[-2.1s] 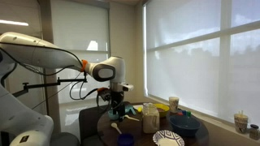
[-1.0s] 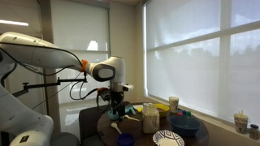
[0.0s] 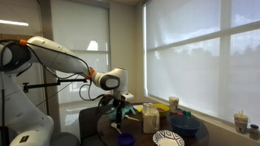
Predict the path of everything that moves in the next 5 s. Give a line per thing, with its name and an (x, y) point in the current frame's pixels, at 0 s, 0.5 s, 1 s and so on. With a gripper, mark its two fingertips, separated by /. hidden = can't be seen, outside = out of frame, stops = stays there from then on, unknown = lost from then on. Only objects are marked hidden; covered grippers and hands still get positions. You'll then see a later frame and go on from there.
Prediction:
white plastic spoon: (116, 128) (116, 128) (116, 128) (116, 128) (116, 128) (116, 128) (116, 128) (116, 129) (118, 125) (120, 123) (122, 120)
gripper: (119, 128)/(119, 121) (118, 126)/(122, 120) (118, 126)/(123, 119) (117, 126)/(124, 120) (117, 128)/(125, 121) (117, 132)/(125, 125) (119, 134)/(124, 130) (121, 132)/(122, 131) (122, 131)/(123, 130) (126, 124)/(127, 123) (127, 122)/(128, 121)

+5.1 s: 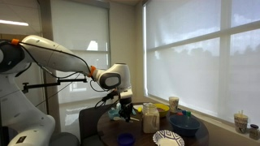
white plastic spoon: (122, 120) (132, 107) (134, 106) (144, 103) (154, 100) (154, 101) (155, 102) (154, 104) (154, 106) stops
gripper: (128, 121)/(129, 120) (139, 106)/(140, 105) (140, 105)/(141, 104) (154, 94)/(154, 93) (159, 96)/(159, 95) (161, 97)/(161, 96) (160, 98)/(160, 97) (160, 99)/(160, 99) (160, 101)/(160, 101) (160, 104)/(160, 103) (159, 104)/(160, 103)

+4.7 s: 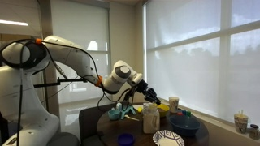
white plastic spoon: (154, 107) (153, 108) (153, 107) (153, 105) (152, 105) (152, 105) (152, 105) (149, 103) (139, 103) (127, 109) (126, 116)
gripper: (159, 104)/(160, 103) (159, 104)/(160, 103) (159, 105)/(160, 104) (160, 103)/(161, 102) (159, 103)/(160, 102) (159, 104)/(160, 103) (158, 104)/(160, 103) (155, 103)/(157, 103) (145, 102)/(146, 101) (133, 110)/(134, 109) (126, 123)/(127, 122)

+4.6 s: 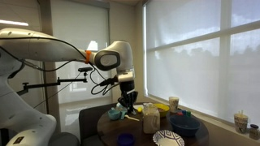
white plastic spoon: (125, 110) (126, 118) (127, 126) (129, 133) (133, 137) (134, 135) (134, 134) (134, 134) (134, 134) (135, 132) (135, 132)
gripper: (130, 113)/(132, 112) (126, 123)/(127, 122) (127, 128)/(129, 127) (135, 137)/(137, 136) (141, 140)/(142, 138) (140, 138)/(141, 136) (141, 137)/(141, 135) (141, 136)/(141, 134) (142, 135)/(142, 133) (143, 132)/(142, 130) (143, 132)/(143, 129)

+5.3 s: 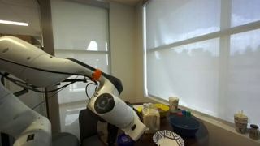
white plastic spoon: (135, 131) hidden hidden hidden hidden (133, 129) (135, 125) (136, 115) (133, 115) (131, 114) (130, 114)
gripper: (143, 131)/(143, 129) (142, 131)/(142, 128) (142, 131)/(142, 129) (142, 132)/(142, 129) (138, 130)/(137, 128) (139, 127)/(138, 124) (140, 123)/(140, 121) (141, 113)/(140, 111) (139, 112)/(139, 110) (137, 115)/(137, 113) (137, 115)/(137, 113)

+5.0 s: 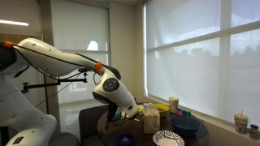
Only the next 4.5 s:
white plastic spoon: (130, 114) (130, 118) (128, 122) (126, 124) stops
gripper: (137, 115)/(137, 113) (135, 118)/(135, 116) (131, 125)/(132, 123) (130, 129)/(132, 126) (128, 126)/(133, 118) (126, 125)/(132, 114) (124, 125)/(129, 114) (123, 127)/(128, 116) (124, 129)/(129, 118) (127, 135)/(131, 124)

